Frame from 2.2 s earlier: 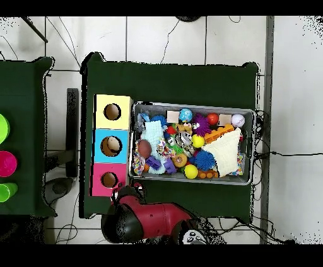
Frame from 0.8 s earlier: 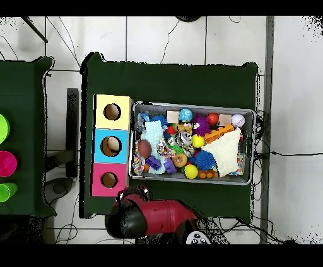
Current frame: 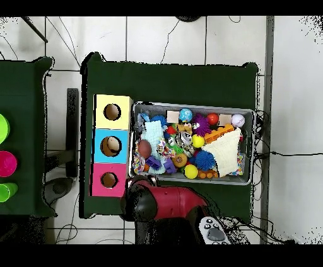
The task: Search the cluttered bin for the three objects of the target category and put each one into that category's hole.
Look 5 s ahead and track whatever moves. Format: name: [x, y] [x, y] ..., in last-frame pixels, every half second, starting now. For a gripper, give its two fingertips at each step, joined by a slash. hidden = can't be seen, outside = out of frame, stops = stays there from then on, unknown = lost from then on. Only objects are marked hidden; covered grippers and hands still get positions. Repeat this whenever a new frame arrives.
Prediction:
gripper: [138, 177]/[148, 175] [138, 174]/[147, 172] [136, 169]/[145, 167] [134, 164]/[144, 162] [135, 156]/[145, 155] [135, 156]/[145, 155] [135, 156]/[145, 155] [136, 151]/[145, 150] [136, 145]/[146, 144] [140, 134]/[150, 133] [144, 130]/[154, 130]

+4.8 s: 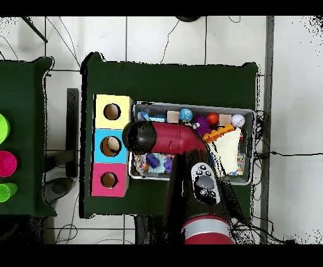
gripper: [143, 130]/[153, 130] [146, 131]/[156, 130] [146, 130]/[156, 130] [141, 128]/[151, 128] [137, 127]/[146, 126] [137, 126]/[147, 126] [138, 126]/[147, 126] [138, 126]/[147, 126] [138, 126]/[148, 126] [139, 125]/[149, 124] [139, 120]/[149, 120]

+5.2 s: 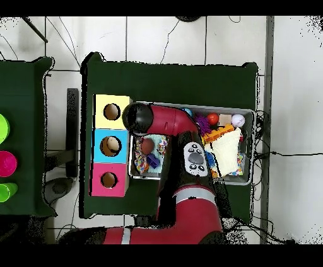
gripper: [139, 117]/[149, 117] [140, 110]/[149, 110] [140, 110]/[150, 110] [146, 115]/[155, 115] [151, 116]/[161, 117] [150, 117]/[160, 118] [141, 123]/[151, 124] [140, 124]/[150, 126] [142, 122]/[151, 124] stops

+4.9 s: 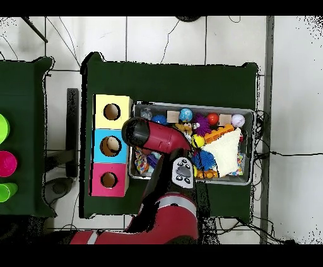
gray and blue plush animal: [146, 116] [147, 117] [148, 118] [148, 118] [148, 117] [146, 116] [144, 114] [142, 113] [138, 117] [133, 126] [131, 131]
gripper: [143, 123]/[152, 125] [144, 124]/[153, 126] [145, 122]/[154, 125] [148, 123]/[152, 124] [148, 123]/[152, 124] [145, 123]/[150, 124] [142, 120]/[146, 121] [143, 117]/[148, 118] [137, 123]/[141, 124] [130, 131]/[135, 132] [130, 137]/[135, 138]

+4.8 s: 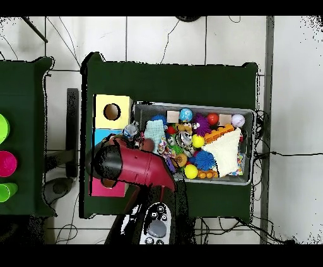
gray and blue plush animal: [131, 130] [131, 132] [128, 132] [122, 136] [117, 136] [114, 136] [118, 141] [124, 141] [123, 142] [119, 142] [118, 142]
gripper: [130, 137]/[135, 138] [131, 137]/[135, 138] [126, 137]/[131, 138] [121, 141]/[126, 142] [115, 142]/[120, 143] [112, 142]/[117, 143] [115, 145]/[119, 147] [124, 147]/[129, 149] [122, 146]/[126, 147] [116, 148]/[121, 149] [115, 148]/[120, 149]

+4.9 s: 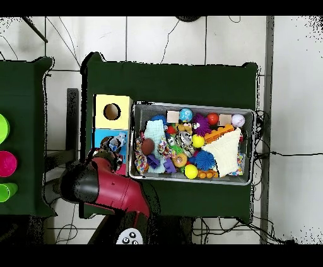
gripper: [115, 148]/[120, 149] [115, 148]/[120, 149] [114, 147]/[122, 149] [113, 146]/[123, 150] [112, 146]/[123, 150] [110, 152]/[120, 155] [110, 159]/[121, 162] [117, 152]/[128, 156] [142, 137]/[152, 142] [157, 134]/[167, 139] [165, 147]/[174, 151]

